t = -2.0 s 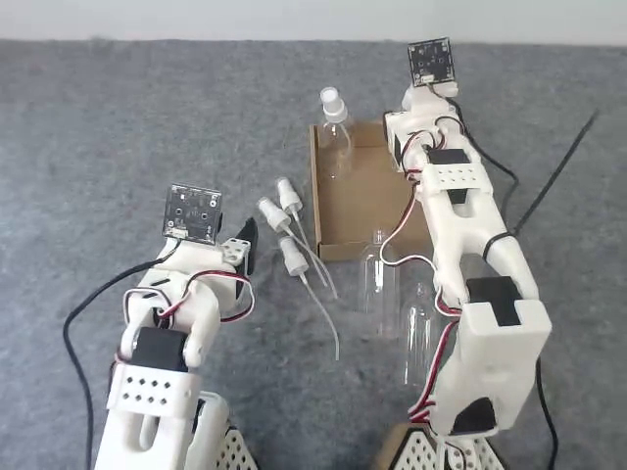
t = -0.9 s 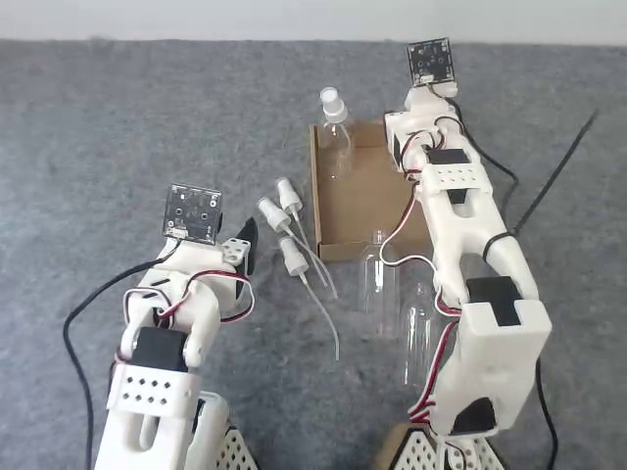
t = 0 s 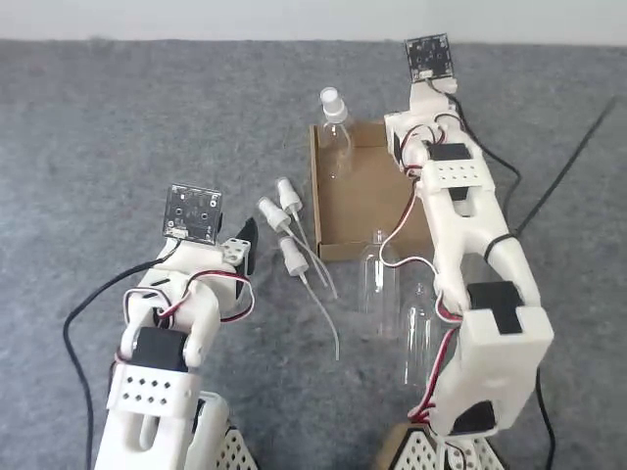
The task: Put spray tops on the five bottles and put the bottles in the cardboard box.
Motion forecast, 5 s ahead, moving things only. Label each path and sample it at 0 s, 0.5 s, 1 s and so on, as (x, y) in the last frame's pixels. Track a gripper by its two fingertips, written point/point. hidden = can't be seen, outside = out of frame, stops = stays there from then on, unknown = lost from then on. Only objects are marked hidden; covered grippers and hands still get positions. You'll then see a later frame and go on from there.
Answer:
right gripper: (396, 137)/(436, 133) (408, 129)/(449, 125) (427, 160)/(470, 155) (429, 240)/(472, 234) (420, 285)/(462, 276) (417, 297)/(457, 287) stops

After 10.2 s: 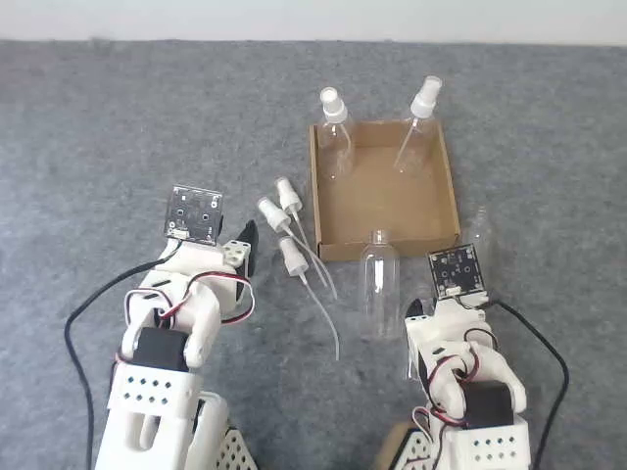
clear plastic bottle: (474, 257) (474, 257) (474, 257) (474, 257) (474, 257) (474, 257) hidden hidden hidden (528, 296) (528, 296)
clear plastic bottle: (422, 340) (420, 341) hidden (413, 353) (416, 353) stops
white spray top with tube: (308, 288) (308, 288) (308, 288) (308, 288) (308, 288) (308, 288) (308, 288) (308, 288) (308, 288) (308, 288) (282, 298)
left gripper: (222, 214)/(253, 220) (222, 214)/(253, 220) (222, 214)/(253, 220) (222, 213)/(252, 217) (222, 213)/(252, 218) (222, 214)/(253, 220) (222, 214)/(253, 220) (227, 218)/(257, 224) (249, 234)/(277, 241) (270, 251)/(297, 258) (256, 261)/(277, 267)
right gripper: (415, 300)/(455, 289) (408, 303)/(447, 291) (388, 313)/(424, 297) (416, 299)/(453, 285) (439, 277)/(477, 267) (458, 254)/(498, 250) (469, 260)/(513, 257) (480, 275)/(528, 269) (498, 295)/(540, 282) (515, 314)/(552, 295) (514, 314)/(550, 295)

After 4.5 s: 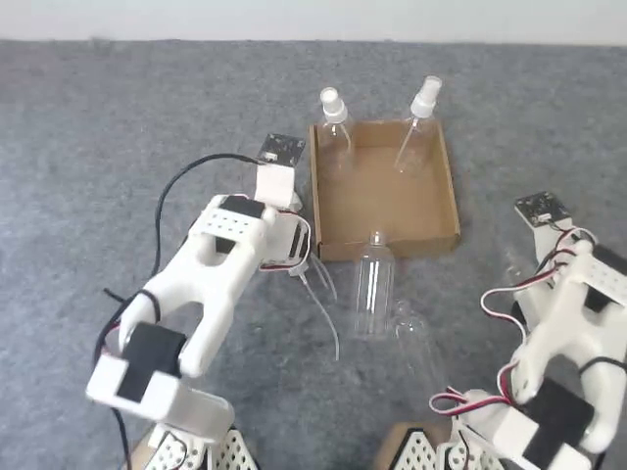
clear plastic bottle: (528, 296) (528, 296) (528, 296) (528, 296) (531, 296) (537, 297) (541, 298) hidden (529, 288) hidden (501, 241)
white spray top with tube: (308, 288) (282, 298) (267, 309) (260, 317) (254, 316) (249, 311) (243, 307) (233, 307) (223, 297) (222, 295) (210, 273)
left gripper: (270, 251)/(297, 258) (256, 261)/(277, 267) (249, 271)/(269, 274) (259, 277)/(278, 283) (263, 275)/(283, 283) (260, 269)/(279, 277) (255, 264)/(274, 272) (243, 260)/(263, 268) (229, 250)/(249, 256) (228, 247)/(248, 253) (212, 222)/(234, 227)
right gripper: (515, 314)/(552, 295) (514, 314)/(550, 295) (513, 315)/(550, 296) (513, 315)/(550, 297) (517, 316)/(553, 297) (522, 317)/(557, 297) (526, 313)/(562, 294) (523, 296)/(559, 278) (508, 298)/(543, 279) (504, 299)/(539, 280) (475, 258)/(512, 240)

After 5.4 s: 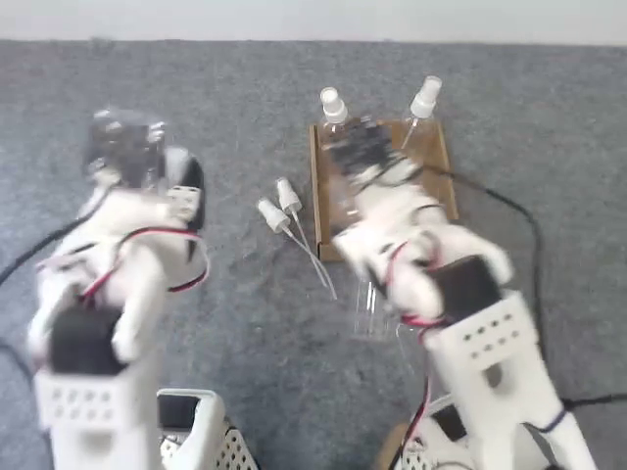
clear plastic bottle: (358, 219) (278, 268) (266, 276) (262, 276) (260, 276) (259, 273) (260, 272) (270, 266) (279, 260) (287, 250) (292, 221)
white spray top with tube: (174, 204) (153, 165) (184, 169) (214, 186) (230, 206) (242, 223) (239, 237) (251, 235) (263, 232) (275, 224) (281, 191)
left gripper: (165, 159)/(194, 158) (120, 116)/(155, 108) (153, 119)/(185, 112) (187, 138)/(215, 133) (206, 162)/(234, 160) (220, 169)/(252, 169) (203, 161)/(242, 163) (187, 169)/(219, 170) (170, 176)/(196, 177) (165, 186)/(189, 188) (204, 205)/(245, 218)
right gripper: (339, 238)/(375, 218) (250, 279)/(284, 246) (235, 286)/(269, 250) (236, 286)/(269, 251) (238, 287)/(271, 249) (236, 282)/(269, 243) (238, 279)/(271, 242) (245, 270)/(280, 237) (252, 261)/(288, 232) (259, 247)/(296, 223) (264, 215)/(304, 195)

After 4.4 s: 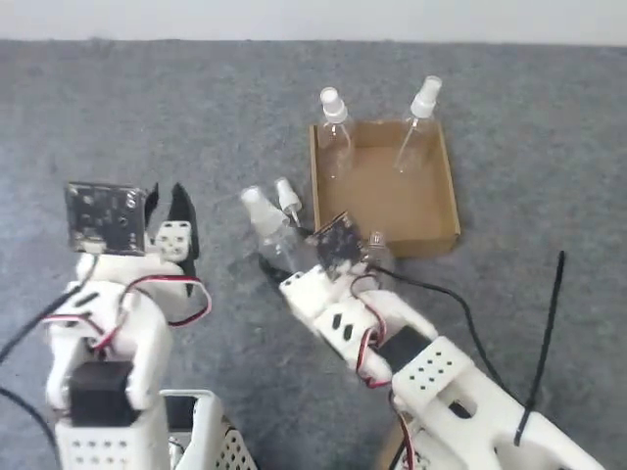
clear plastic bottle: (286, 256) (291, 227) (296, 199) (314, 188) (336, 182) (352, 178) (345, 183) (345, 187) (350, 189) (351, 195) (350, 196)
white spray top with tube: (273, 230) (280, 198) (286, 165) (307, 154) (332, 148) (351, 145) (341, 153) (341, 158) (348, 161) (351, 167) (351, 168)
left gripper: (157, 182)/(177, 182) (196, 201)/(233, 212) (236, 220)/(290, 243) (222, 218)/(263, 235) (194, 210)/(217, 219) (172, 205)/(179, 206) stops
right gripper: (258, 254)/(295, 228) (263, 222)/(303, 200) (268, 190)/(311, 172) (289, 181)/(332, 166) (314, 178)/(355, 164) (332, 177)/(373, 164) (325, 181)/(365, 169) (324, 179)/(366, 170) (327, 173)/(373, 168) (327, 178)/(376, 171) (327, 177)/(378, 171)

